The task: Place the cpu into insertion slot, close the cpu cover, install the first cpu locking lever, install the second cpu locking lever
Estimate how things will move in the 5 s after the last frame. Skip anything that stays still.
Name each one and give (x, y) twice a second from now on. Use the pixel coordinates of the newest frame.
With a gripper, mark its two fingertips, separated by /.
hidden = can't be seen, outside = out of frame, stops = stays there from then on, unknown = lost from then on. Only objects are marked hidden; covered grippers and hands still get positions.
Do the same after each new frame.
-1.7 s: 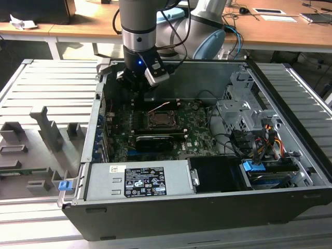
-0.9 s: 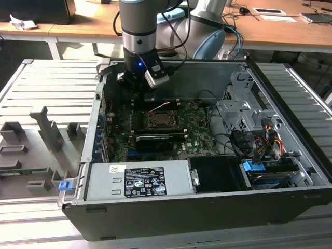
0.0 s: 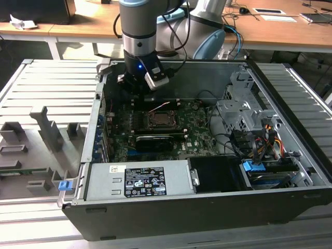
gripper: (142, 104)/(141, 104) (143, 105)/(143, 105) (145, 106)/(145, 106) (146, 106)/(145, 106) (146, 106)/(145, 106) (146, 105)/(146, 105) (151, 105)/(151, 105) (153, 103)/(153, 103) (155, 103)/(155, 103) (157, 104)/(157, 104) (159, 104)/(159, 104)

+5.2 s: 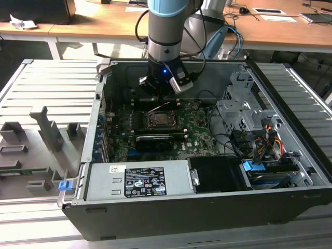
gripper: (160, 104)/(160, 104) (161, 104)/(161, 104) (163, 105)/(162, 105) (163, 105)/(163, 105) (164, 106)/(163, 106) (164, 106)/(164, 106) stops

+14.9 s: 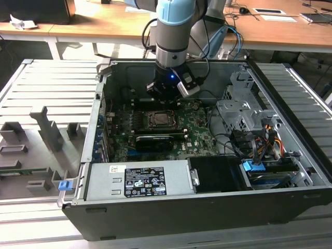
gripper: (166, 109)/(166, 109) (166, 109)/(166, 109) (166, 110)/(166, 110) (166, 111)/(166, 111) (166, 110)/(166, 110) (166, 107)/(166, 107) (166, 106)/(165, 106) (164, 104)/(164, 104) stops

